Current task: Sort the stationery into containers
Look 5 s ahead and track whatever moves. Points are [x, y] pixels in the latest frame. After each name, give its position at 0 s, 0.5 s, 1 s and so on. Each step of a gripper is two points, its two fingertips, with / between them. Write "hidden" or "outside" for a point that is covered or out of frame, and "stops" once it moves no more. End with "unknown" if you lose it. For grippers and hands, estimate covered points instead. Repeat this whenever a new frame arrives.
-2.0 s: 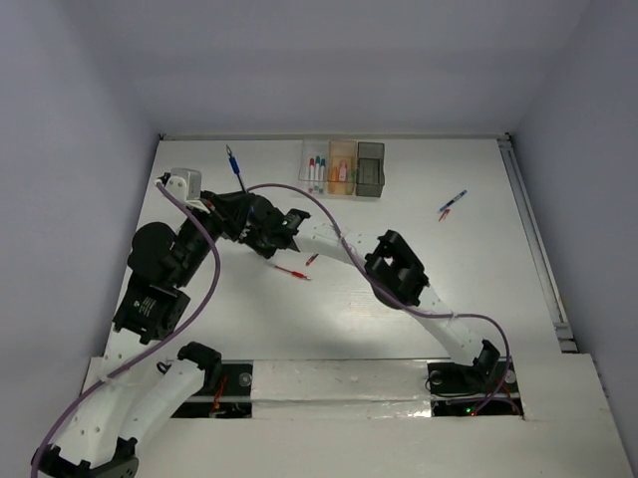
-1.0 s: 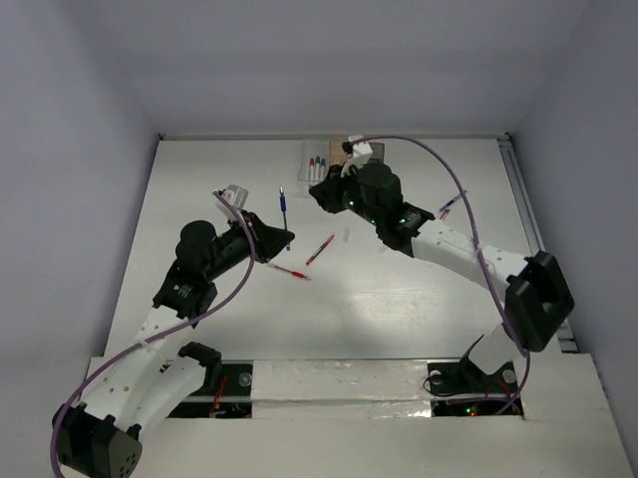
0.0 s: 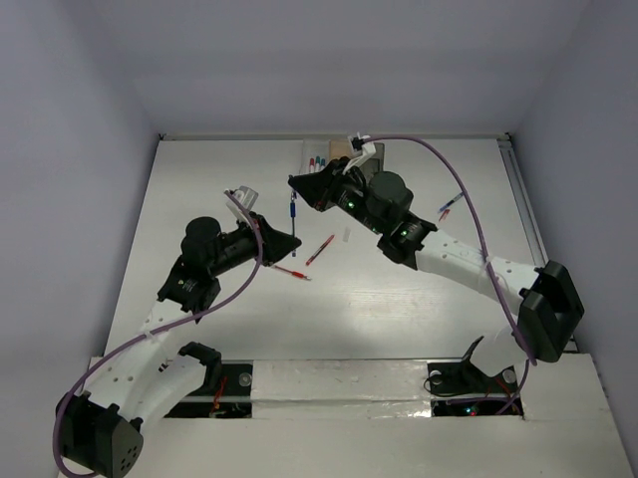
blue ballpoint pen: [293, 224] [292, 224] [293, 224] [293, 222] [293, 220] [299, 218] [303, 221] [298, 199] [289, 164] [297, 213] [300, 217]
blue pen cap: [292, 186] [290, 184] [291, 184] [289, 187] [291, 189] [298, 188] [307, 191] [300, 169] [284, 131] [297, 184] [299, 188]
robot's left gripper: [298, 239]/[299, 239] [298, 239]/[299, 239] [299, 238]/[300, 239] [298, 236]/[299, 237] [298, 233]/[299, 234] [304, 231]/[305, 232] [306, 234]/[307, 235] [303, 216]/[305, 217] [296, 181]/[297, 182] [303, 234]/[304, 235] [306, 239]/[307, 240]
robot's right gripper: [291, 177]/[293, 176] [289, 175]/[290, 174] [289, 174]/[291, 174] [288, 177]/[290, 177] [288, 183]/[290, 182] [295, 186]/[297, 185] [304, 191]/[305, 191] [301, 218]/[302, 218] [304, 271]/[309, 268] [304, 217]/[320, 199] [293, 222]/[295, 220]

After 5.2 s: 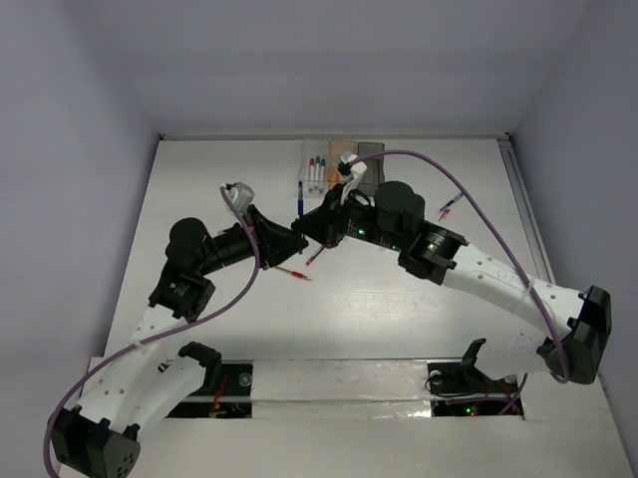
blue ballpoint pen: [301, 218] [328, 195] [354, 178] [368, 168] [365, 170] hidden [365, 170] stops
blue pen cap: [300, 190] hidden hidden hidden [367, 161] stops
red gel pen: [320, 250] [320, 250] [320, 250] [320, 250] [320, 250] [320, 250] [320, 250] [321, 244] [325, 214] [330, 196] [331, 196]
robot's left gripper: [305, 237]/[308, 241] [281, 235]/[303, 256] [251, 231]/[283, 243] [250, 232]/[283, 242] [250, 232]/[283, 242] [237, 228]/[272, 235] [232, 226]/[267, 233] [226, 225]/[261, 230] stops
robot's right gripper: [295, 218]/[295, 218] [358, 160]/[358, 160] [365, 159]/[365, 159] [365, 163]/[375, 164] [365, 161]/[370, 161] [301, 266]/[308, 262] [284, 264]/[291, 259] [269, 273]/[273, 268] [269, 280]/[272, 274] [267, 266]/[275, 256] [276, 262]/[279, 259]

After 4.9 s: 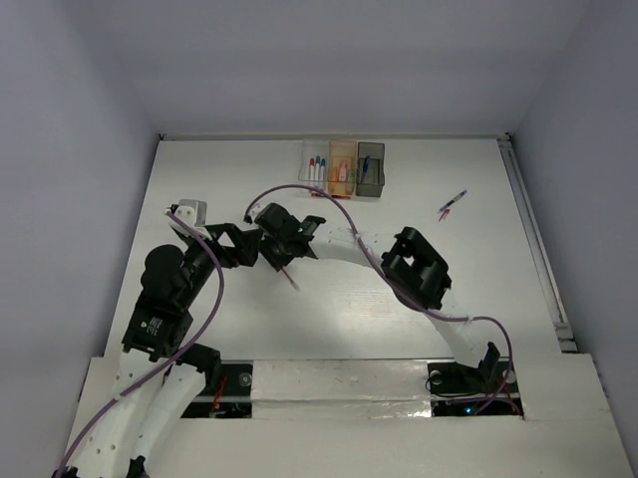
red ballpoint pen with clear barrel: [285, 272] [291, 263] [297, 254] [303, 245] [297, 230] [282, 224] [279, 235] [279, 235] [279, 235] [280, 236] [289, 241]
red pen cap: [445, 214] [445, 214] [445, 214] [445, 214] [445, 214] hidden [445, 214] [445, 214] [444, 215] [434, 220] [383, 225]
robot's left gripper: [225, 224]/[261, 229] [233, 227]/[267, 231] [283, 251]/[295, 251] [314, 249]/[317, 249] [304, 241]/[306, 241] [289, 235]/[290, 236] [283, 247]/[285, 248] [283, 247]/[285, 248] [283, 247]/[285, 248] [283, 247]/[285, 248] [293, 253]/[295, 254]
robot's right gripper: [274, 263]/[281, 256] [284, 256]/[284, 256] [299, 209]/[299, 209] [298, 221]/[298, 221] [318, 210]/[330, 206] [450, 208]/[459, 213] [448, 211]/[460, 217] [445, 213]/[455, 216] [447, 215]/[451, 216] [444, 224]/[447, 225] [382, 221]/[384, 221]

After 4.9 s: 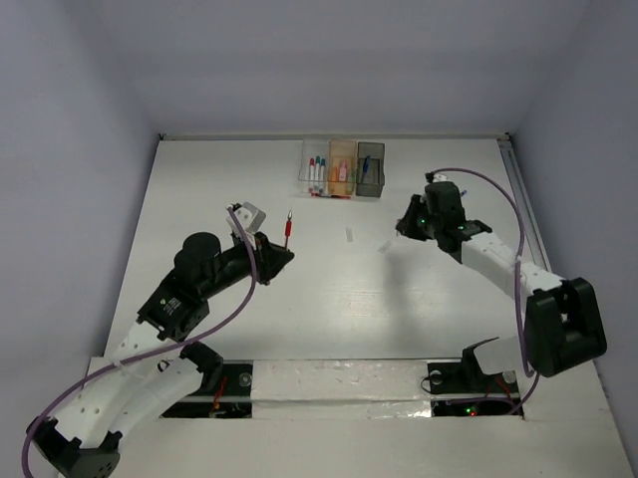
red ballpoint pen with clear barrel: [286, 240] [300, 246] [300, 244] [297, 240] [293, 237] [291, 235] [292, 233] [293, 229] [298, 228] [304, 224] [303, 207]
red pen cap: [398, 229] [325, 209] [304, 200] [301, 198] [298, 199] [295, 199] [294, 199] [293, 201] [299, 202] [306, 198] [304, 180]
robot's left gripper: [291, 251]/[292, 253] [303, 257]/[304, 258] [304, 255]/[306, 257] [300, 251]/[302, 252] [297, 248]/[299, 249] [295, 245]/[297, 246] [297, 246]/[298, 247] [297, 244]/[299, 245] [302, 239]/[303, 239] [309, 243]/[310, 244] [316, 245]/[317, 245]
robot's right gripper: [398, 226]/[401, 227] [326, 206]/[328, 205] [303, 197]/[305, 197] [300, 195]/[302, 194] [298, 197]/[300, 196] [293, 197]/[295, 197] [293, 198]/[295, 197] [292, 200]/[293, 199] [294, 202]/[296, 202] [306, 211]/[307, 210] [307, 222]/[308, 222]

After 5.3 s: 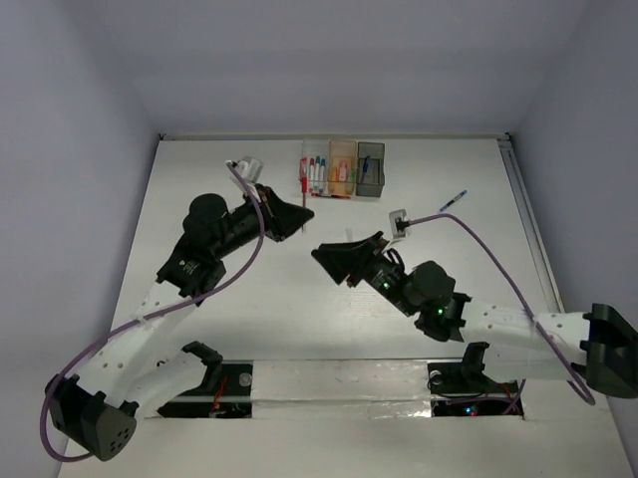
red ballpoint pen with clear barrel: [303, 196] [306, 217] [309, 238] [309, 241] [311, 241] [313, 241] [311, 227] [311, 213] [341, 172] [364, 152] [373, 162]
red pen cap: [303, 168] [308, 190] [313, 212] [313, 214] [314, 215] [317, 214] [314, 200] [313, 187] [344, 149] [368, 131] hidden
robot's left gripper: [312, 212]/[313, 212] [312, 232]/[313, 233] [315, 254]/[315, 255] [315, 257]/[316, 258] [315, 256]/[316, 257] [318, 255]/[319, 256] [317, 237]/[318, 238] [316, 236]/[317, 238] [284, 235]/[307, 251] [262, 234]/[294, 247] [261, 233]/[293, 247]
robot's right gripper: [314, 245]/[321, 241] [330, 208]/[346, 190] [299, 214]/[310, 198] [300, 209]/[303, 203] [299, 209]/[300, 209] [304, 209]/[304, 208] [299, 227]/[306, 219] [299, 221]/[300, 221] [341, 160]/[341, 160] [359, 156]/[361, 156] [365, 162]/[366, 162]

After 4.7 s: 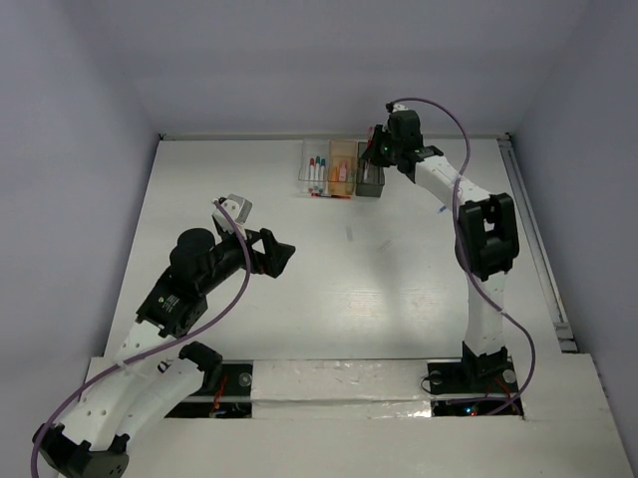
red ballpoint pen with clear barrel: [368, 153] [377, 167] [378, 170] stops
red pen cap: [371, 133] hidden hidden [380, 165] stops
blue gel pen: [453, 201] [453, 201] [453, 201] [453, 201] [441, 203] [398, 208] [364, 217] [345, 233] [330, 241] [322, 240] [309, 229]
robot's left gripper: [262, 234]/[294, 247] [261, 233]/[293, 246] [260, 233]/[293, 246] [260, 233]/[292, 248] [261, 234]/[293, 249] [265, 235]/[296, 250] [285, 235]/[312, 239] [309, 231]/[324, 228] [319, 231]/[325, 229] [323, 231]/[324, 231] [293, 210]/[294, 210]
robot's right gripper: [364, 156]/[365, 156] [363, 164]/[371, 165] [385, 161]/[394, 163] [458, 187]/[474, 194] [449, 200]/[459, 204] [436, 207]/[436, 207] [345, 225]/[345, 225] [330, 238]/[330, 238] [328, 244]/[328, 244] [326, 249]/[326, 249] [321, 246]/[334, 226]

